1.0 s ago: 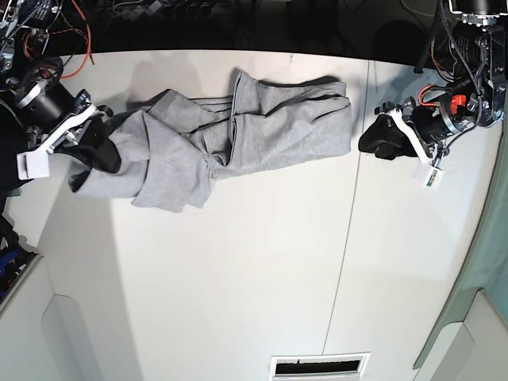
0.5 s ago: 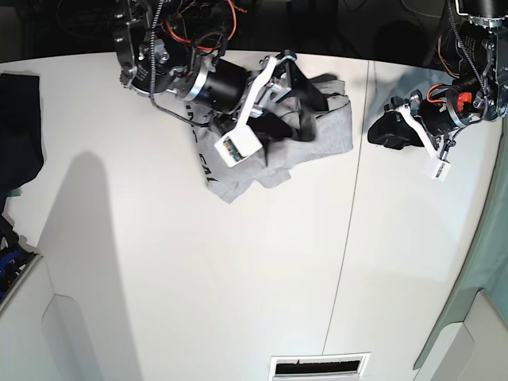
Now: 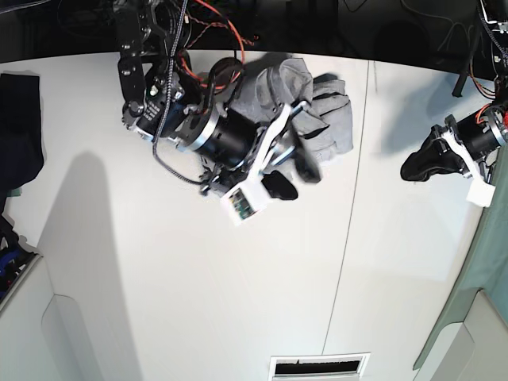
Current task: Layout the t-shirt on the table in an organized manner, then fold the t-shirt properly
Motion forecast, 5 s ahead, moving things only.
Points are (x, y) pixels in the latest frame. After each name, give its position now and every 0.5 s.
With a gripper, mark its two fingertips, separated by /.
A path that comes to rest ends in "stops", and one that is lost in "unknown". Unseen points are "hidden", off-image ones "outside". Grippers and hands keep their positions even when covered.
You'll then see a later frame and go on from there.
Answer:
grey t-shirt: (275, 123) (276, 127) (289, 141) (294, 145) (295, 149) (293, 148) (293, 147) (294, 147) (294, 146) (321, 150) (321, 148)
robot's left gripper: (401, 179)/(398, 178) (283, 107)/(282, 106) (326, 170)/(324, 170) (342, 221)/(340, 220) (309, 134)/(308, 134) (300, 149)/(299, 148) (323, 139)/(321, 138) (345, 152)/(344, 152) (404, 100)/(403, 100) (402, 71)/(401, 70) outside
robot's right gripper: (313, 195)/(293, 206) (271, 219)/(270, 219) (244, 174)/(243, 175) (260, 199)/(259, 199) (299, 185)/(299, 185) (305, 190)/(305, 190) (287, 142)/(287, 142) (289, 150)/(289, 151) (215, 161)/(214, 161) (281, 129)/(281, 129) (233, 74)/(233, 75)

